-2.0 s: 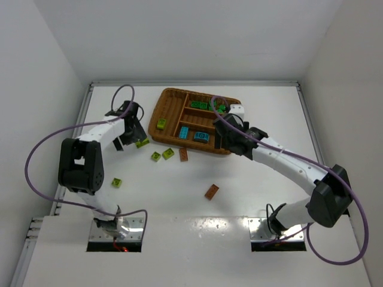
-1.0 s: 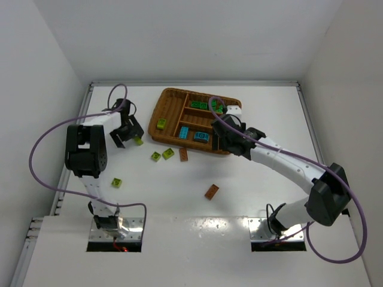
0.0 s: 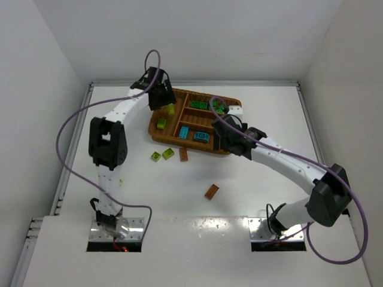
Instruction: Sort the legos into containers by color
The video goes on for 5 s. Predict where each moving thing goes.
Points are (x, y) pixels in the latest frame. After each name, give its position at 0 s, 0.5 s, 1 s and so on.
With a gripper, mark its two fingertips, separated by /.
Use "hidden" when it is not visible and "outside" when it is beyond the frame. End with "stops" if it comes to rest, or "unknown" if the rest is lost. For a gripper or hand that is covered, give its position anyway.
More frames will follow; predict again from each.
square lime green brick: (117, 183) (117, 183) (117, 183) (118, 177) (131, 146) (169, 117) (173, 119) stops
square lime green brick: (156, 157) (156, 157) (156, 157) (156, 157) (156, 157) (156, 157) hidden (153, 157) (158, 136) hidden (171, 127)
robot's left gripper: (160, 107)/(174, 102) (112, 136)/(130, 127) (104, 187)/(119, 173) (117, 186)/(123, 180) (131, 142)/(137, 138) (158, 115)/(173, 108) (146, 153)/(165, 152) (148, 157)/(161, 157) (152, 144)/(159, 143) (159, 119)/(176, 116) (153, 154)/(171, 154)
robot's right gripper: (219, 143)/(235, 143) (218, 142)/(235, 142) (217, 149)/(233, 149) (221, 151)/(237, 151) (224, 151)/(240, 151) (228, 149)/(245, 150) stops

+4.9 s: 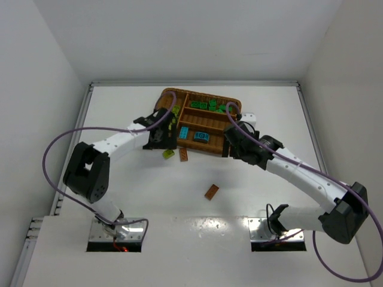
lime green brick: (168, 154) (168, 154) (165, 153) (166, 124) (167, 117) stops
flat brown brick: (212, 192) (212, 192) (212, 192) (212, 192) (212, 192) (212, 192) (206, 187) hidden (214, 124) hidden (214, 124)
robot's left gripper: (153, 148)/(172, 148) (160, 154)/(175, 154) (165, 151)/(172, 152) (163, 115)/(171, 114) (160, 114)/(177, 112) (143, 114)/(163, 110) (140, 120)/(159, 117) (137, 124)/(157, 121) (130, 129)/(149, 124) (128, 131)/(147, 125) (117, 131)/(136, 123)
robot's right gripper: (227, 150)/(244, 151) (227, 150)/(244, 151) (228, 150)/(244, 151) (227, 151)/(243, 152) (211, 179)/(228, 178) (201, 196)/(216, 194) (202, 188)/(207, 187) (202, 151)/(207, 151) (214, 119)/(220, 119) (208, 120)/(221, 120) (180, 163)/(195, 157)

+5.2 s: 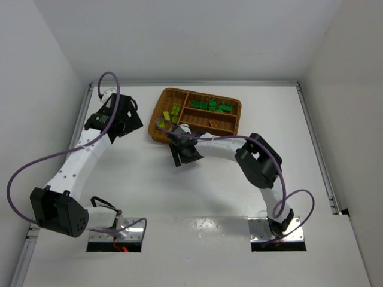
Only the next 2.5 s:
robot's left gripper: (116, 133)/(136, 124) (115, 133)/(135, 124) (117, 133)/(136, 125) (123, 140)/(142, 133) (129, 141)/(149, 137) (172, 143)/(192, 145)
robot's right gripper: (180, 163)/(194, 159) (180, 157)/(185, 155) (203, 125)/(209, 124) (207, 116)/(217, 116) (216, 112)/(236, 114) (253, 133)/(274, 141)

